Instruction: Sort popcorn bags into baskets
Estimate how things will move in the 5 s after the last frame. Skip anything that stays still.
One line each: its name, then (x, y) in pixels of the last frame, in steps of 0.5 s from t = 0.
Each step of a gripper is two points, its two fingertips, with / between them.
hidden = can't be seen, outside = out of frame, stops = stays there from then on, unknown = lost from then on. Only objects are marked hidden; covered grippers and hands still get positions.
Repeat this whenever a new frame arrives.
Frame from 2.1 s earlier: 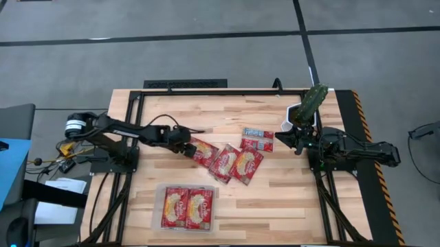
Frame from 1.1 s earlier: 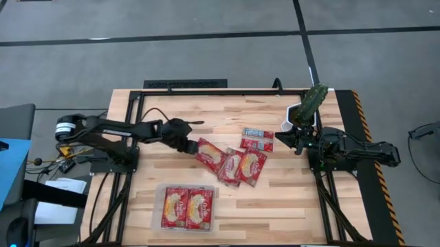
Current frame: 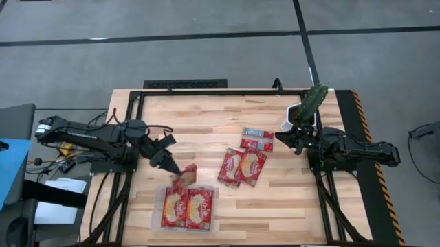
red popcorn bag: (184, 178) (178, 189) (171, 200) (164, 211) (168, 210) (172, 208) stops
robot's left gripper: (180, 173)/(180, 173) (166, 202)/(166, 202) (158, 217)/(158, 217) (154, 206)/(154, 206) (163, 195)/(163, 195) (169, 196)/(169, 196) (176, 192)/(176, 192) (177, 189)/(177, 193) (210, 140)/(213, 144) (222, 148)/(228, 152) (228, 158)/(234, 161)

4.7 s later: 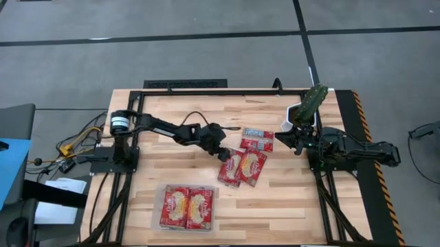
red popcorn bag: (232, 167) (234, 170) (233, 168) (222, 159) (199, 184) (197, 199) (200, 207) stops
robot's left gripper: (225, 152)/(231, 157) (230, 161)/(232, 162) (237, 154)/(237, 154) (224, 145)/(224, 145) (196, 170)/(196, 170) (192, 187)/(192, 187) (197, 194)/(197, 194) (196, 193)/(197, 193) (195, 194)/(198, 194) (189, 190)/(195, 191) (207, 150)/(212, 152)

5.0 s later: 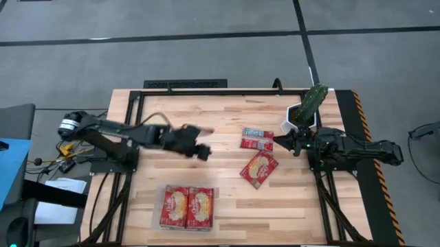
red popcorn bag with blue label: (257, 139) (257, 139) (257, 139) (254, 140) (249, 141) (246, 141) (242, 143) (235, 145) (235, 146) (233, 145) (229, 143)
red popcorn bag: (259, 169) (259, 169) (259, 169) (258, 171) (255, 174) (254, 176) stops
robot's left gripper: (207, 150)/(212, 152) (221, 130)/(225, 131) (221, 130)/(225, 131) (221, 130)/(225, 132) (212, 129)/(215, 131) (213, 121)/(217, 123) (218, 128)/(221, 130) (218, 136)/(221, 137) (219, 138)/(223, 139) stops
robot's right gripper: (274, 139)/(274, 138) (274, 143)/(274, 143) (272, 149)/(272, 149) (268, 146)/(268, 146) (249, 152)/(249, 152) (246, 137)/(247, 137) (243, 142)/(243, 142) (234, 144)/(234, 144) (238, 147)/(239, 146) (237, 154)/(237, 153) (234, 148)/(234, 148)

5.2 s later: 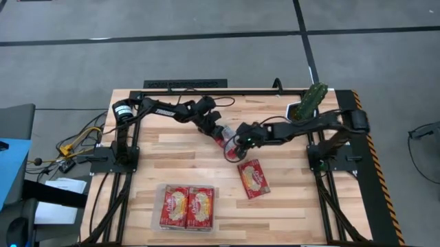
red popcorn bag with blue label: (229, 143) (214, 150) (185, 183) (174, 200) (175, 203) stops
robot's left gripper: (224, 138)/(224, 138) (210, 144)/(210, 144) (172, 178)/(172, 179) (172, 192)/(172, 193) (172, 195)/(171, 198) (168, 192)/(165, 199) (177, 183)/(172, 193) (205, 147)/(205, 155) (235, 150)/(237, 153) (238, 158)/(241, 161) (237, 159)/(241, 163)
robot's right gripper: (236, 143)/(237, 142) (255, 125)/(255, 125) (251, 129)/(252, 129) (250, 132)/(251, 131) (250, 132)/(251, 131) (250, 132)/(250, 132) (250, 132)/(251, 131) (264, 147)/(265, 147) (272, 170)/(273, 170) (268, 176)/(268, 176) (260, 182)/(260, 182)

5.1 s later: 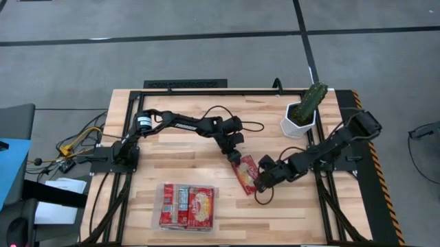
red popcorn bag: (249, 174) (249, 172) (249, 169) (239, 163) (221, 164) (206, 184) (201, 199) (201, 208) (202, 214) (204, 214) (205, 211)
robot's left gripper: (237, 159)/(241, 163) (236, 160)/(238, 165) (238, 161)/(238, 161) (237, 156)/(237, 156) (223, 155)/(223, 155) (208, 177)/(208, 177) (202, 197)/(202, 197) (198, 216)/(198, 216) (202, 215)/(202, 215) (206, 211)/(206, 211) (210, 202)/(210, 202)
robot's right gripper: (259, 179)/(259, 179) (253, 164)/(253, 163) (253, 162)/(253, 162) (266, 152)/(266, 152) (268, 151)/(269, 151) (268, 151)/(269, 151) (268, 153)/(269, 152) (266, 155)/(267, 154) stops

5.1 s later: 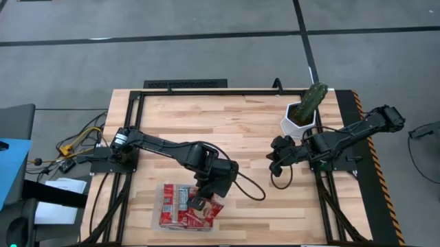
robot's left gripper: (211, 201)/(211, 201) (212, 200)/(212, 200) (207, 194)/(207, 194) (209, 189)/(209, 189) (209, 188)/(209, 188) (208, 192)/(208, 192) (204, 192)/(204, 192) (203, 190)/(203, 192) (201, 173)/(204, 182) (189, 143)/(186, 154) (176, 140)/(172, 148)
robot's right gripper: (267, 158)/(267, 157) (266, 158)/(267, 157) (266, 158)/(267, 157) (266, 158)/(267, 157) (267, 158)/(267, 157) (266, 158)/(267, 157) (266, 157)/(267, 156) (266, 157)/(266, 156) (264, 150)/(265, 148) (286, 125)/(287, 124) (291, 129)/(291, 128)

